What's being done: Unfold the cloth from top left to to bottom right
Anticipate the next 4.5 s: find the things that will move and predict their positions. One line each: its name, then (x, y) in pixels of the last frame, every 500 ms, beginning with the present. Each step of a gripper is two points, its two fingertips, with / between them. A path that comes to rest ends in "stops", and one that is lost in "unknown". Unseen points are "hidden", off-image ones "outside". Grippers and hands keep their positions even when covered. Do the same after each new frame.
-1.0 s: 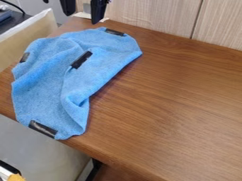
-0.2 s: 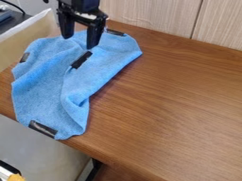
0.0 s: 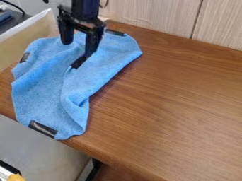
blue cloth with black tape: (68, 78) (68, 78) (69, 78) (70, 79) (72, 79) (75, 80) (84, 84) (88, 85) stops
black robot gripper: (67, 44)/(88, 57) (71, 52)/(88, 61) (81, 55)/(89, 60) (95, 49)/(102, 52) (109, 43)/(114, 45) (126, 43)/(130, 45) (154, 68)/(158, 71) (158, 82)/(171, 90) (149, 84)/(177, 99) (150, 69)/(176, 86)

